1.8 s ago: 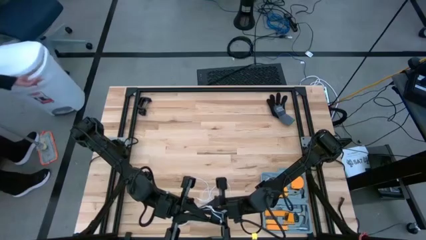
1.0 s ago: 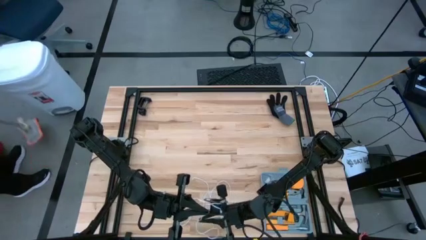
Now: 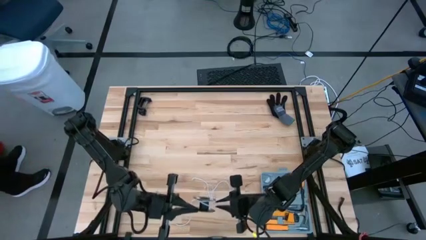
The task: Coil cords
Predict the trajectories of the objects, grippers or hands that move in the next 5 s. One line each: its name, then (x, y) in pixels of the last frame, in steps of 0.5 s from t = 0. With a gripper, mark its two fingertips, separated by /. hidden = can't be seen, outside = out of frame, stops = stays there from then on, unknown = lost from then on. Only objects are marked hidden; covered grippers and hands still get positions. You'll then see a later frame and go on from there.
black spool: (204, 205) (200, 202) (196, 198) (195, 200) (194, 202) (194, 202) (194, 202) (194, 202) (194, 202) (193, 202) (187, 199)
white cord: (206, 197) (203, 200) (200, 202) (200, 208) (200, 208) (200, 205) (200, 201) stops
mop with green handle: (21, 97) (23, 108) (25, 119) (35, 128) (19, 106) (15, 101) hidden hidden hidden (13, 123) (33, 130)
robot's left gripper: (197, 210)/(197, 211) (192, 200)/(192, 200) (189, 203)/(189, 203) (189, 204)/(189, 204) (187, 207)/(187, 207) (187, 207)/(187, 207) (187, 207)/(187, 207) (187, 207)/(187, 207) (187, 208)/(187, 208) (187, 208)/(187, 208) (180, 204)/(180, 204)
robot's right gripper: (217, 206)/(216, 203) (209, 206)/(209, 197) (199, 196)/(200, 188) (202, 211)/(200, 204) (208, 208)/(207, 199) (217, 207)/(215, 199) (203, 205)/(202, 197) (198, 199)/(197, 192) (196, 199)/(195, 192) (197, 195)/(197, 195) (211, 194)/(211, 194)

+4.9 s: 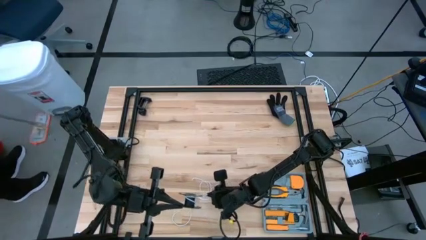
black spool: (190, 201) (177, 190) (171, 177) (174, 183) (183, 196) (190, 205) (192, 208) (191, 209) (190, 211) (183, 218) (183, 219)
white cord: (198, 199) (201, 197) (204, 195) (205, 195) (206, 197) (206, 197) (206, 198) (205, 198) (204, 199) (205, 201) (208, 204)
mop with green handle: (36, 127) (19, 141) (29, 140) (39, 135) (45, 136) (44, 140) (54, 136) (36, 125) hidden hidden hidden
robot's left gripper: (182, 206)/(182, 206) (168, 200)/(168, 200) (159, 175)/(159, 175) (167, 188)/(167, 188) (177, 204)/(177, 204) (185, 211)/(185, 211) (185, 214)/(185, 215) (185, 215)/(185, 215) (184, 217)/(184, 217) (178, 222)/(178, 222) (177, 226)/(177, 226)
robot's right gripper: (208, 195)/(208, 195) (228, 192)/(228, 192) (243, 195)/(243, 195) (242, 197)/(242, 197) (241, 204)/(241, 197) (207, 212)/(206, 201) (196, 205)/(195, 196) (195, 202)/(195, 197) (197, 202)/(197, 202) (211, 213)/(211, 213) (222, 222)/(222, 222)

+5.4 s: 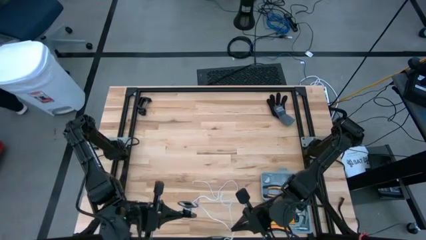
black spool: (187, 210) (192, 208) (196, 208) (194, 210) (192, 212) (192, 212) (192, 212) (192, 213) (192, 213) (192, 212) (193, 208)
white cord: (212, 205) (214, 201) (209, 200) (206, 199) (206, 198) (206, 198) (206, 198) (206, 198) (206, 198) (206, 198) (210, 199)
robot's left gripper: (182, 216)/(182, 216) (188, 212)/(188, 212) (193, 210)/(193, 210) (188, 216)/(188, 216) (188, 216)/(188, 216) (187, 217)/(187, 217) (187, 218)/(187, 218) (187, 218)/(187, 218) (187, 218)/(187, 218) (186, 217)/(186, 217) (188, 209)/(188, 209)
robot's right gripper: (233, 232)/(233, 232) (231, 229)/(231, 229) (216, 216)/(216, 215) (194, 204)/(195, 195) (192, 199)/(193, 193) (194, 199)/(195, 193) (194, 199)/(194, 198) (196, 203)/(196, 199) (197, 201)/(197, 200) (207, 202)/(207, 202) (226, 216)/(226, 216)

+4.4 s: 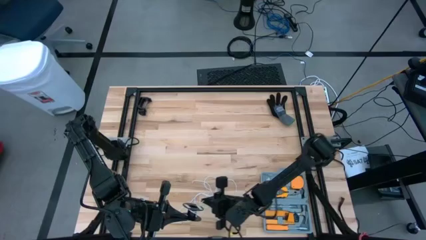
black spool: (192, 213) (193, 209) (194, 205) (194, 202) (197, 222) (207, 225) (209, 228) (209, 233) (210, 238) (203, 226) (196, 213)
white cord: (206, 198) (209, 199) (212, 200) (215, 202) (216, 205) (214, 206) (211, 206) (210, 206) (208, 207) (207, 203) (206, 199)
mop with green handle: hidden hidden hidden (4, 94) (20, 113) hidden hidden hidden (31, 129) (30, 147) (30, 165)
robot's left gripper: (187, 218)/(187, 218) (188, 210)/(188, 210) (189, 208)/(189, 208) (192, 205)/(192, 205) (192, 225)/(192, 225) (203, 225)/(203, 225) (205, 232)/(205, 232) (206, 237)/(206, 237) outside (194, 231)/(194, 231) (191, 218)/(191, 219)
robot's right gripper: (202, 201)/(202, 200) (223, 214)/(223, 214) (226, 214)/(226, 214) (224, 216)/(224, 216) (222, 219)/(222, 219) (213, 213)/(213, 213) (209, 214)/(209, 214) (206, 213)/(206, 213) (203, 212)/(203, 212) (208, 212)/(208, 212) (216, 210)/(215, 206)

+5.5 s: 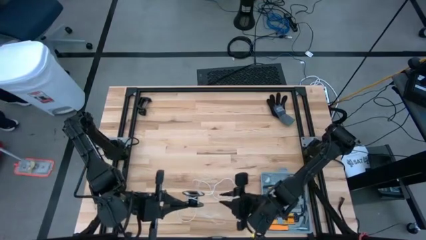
black spool: (193, 199) (189, 206) (187, 210) (188, 210) (185, 211) (173, 205) (162, 193) (161, 191) (169, 196) (178, 200) (187, 204)
white cord: (208, 198) (206, 198) (204, 199) (202, 201) (200, 201) (198, 199) (199, 196) (202, 195) stops
white trash bin: (39, 77) (37, 73) (35, 71) (31, 75) (23, 75) stops
mop with green handle: (30, 165) (30, 165) (37, 162) (55, 142) (63, 97) (71, 85) (60, 114) (43, 138) (44, 153) (43, 148) (43, 137)
robot's left gripper: (188, 205)/(188, 205) (184, 211)/(184, 211) (181, 215)/(181, 215) (181, 215)/(181, 216) (180, 216)/(180, 216) (162, 212)/(162, 212) (154, 199)/(154, 199) (152, 195)/(152, 195) (161, 201)/(161, 201) (181, 208)/(181, 208) (187, 211)/(187, 211)
robot's right gripper: (220, 200)/(220, 195) (203, 196)/(203, 185) (199, 197)/(199, 188) (192, 197)/(192, 189) (195, 193)/(195, 193) (208, 192)/(208, 192) (228, 193)/(228, 193) (241, 201)/(241, 201) (246, 208)/(245, 199) (213, 210)/(212, 199) (198, 207)/(198, 196)

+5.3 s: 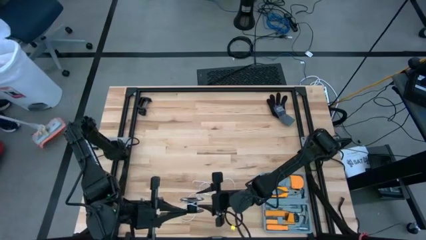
black spool: (192, 206) (192, 206) (192, 207) (192, 207) (190, 209) (188, 212) (186, 212) (187, 210) (195, 205) (202, 218) (209, 231)
white cord: (203, 197) (203, 197) (203, 197) (203, 197) (204, 198) (207, 200) (211, 203) (213, 204) stops
mop with green handle: (43, 131) (49, 123) (55, 116) (61, 108) (49, 91) (26, 66) (11, 70) (9, 89) (11, 115) (32, 122) (53, 129)
robot's left gripper: (187, 211)/(187, 212) (187, 211)/(187, 212) (187, 212)/(187, 212) (187, 213)/(187, 214) (186, 215)/(186, 215) (183, 216)/(183, 216) (181, 221)/(181, 221) (182, 213)/(182, 213) (191, 208)/(191, 208) (201, 227)/(201, 227) (205, 234)/(205, 234)
robot's right gripper: (196, 204)/(196, 193) (195, 204)/(194, 194) (194, 197)/(194, 197) (194, 203)/(193, 195) (200, 202)/(200, 202) (224, 223)/(224, 223) (225, 223)/(225, 223) outside outside (225, 222)/(225, 222) (223, 219)/(223, 219)

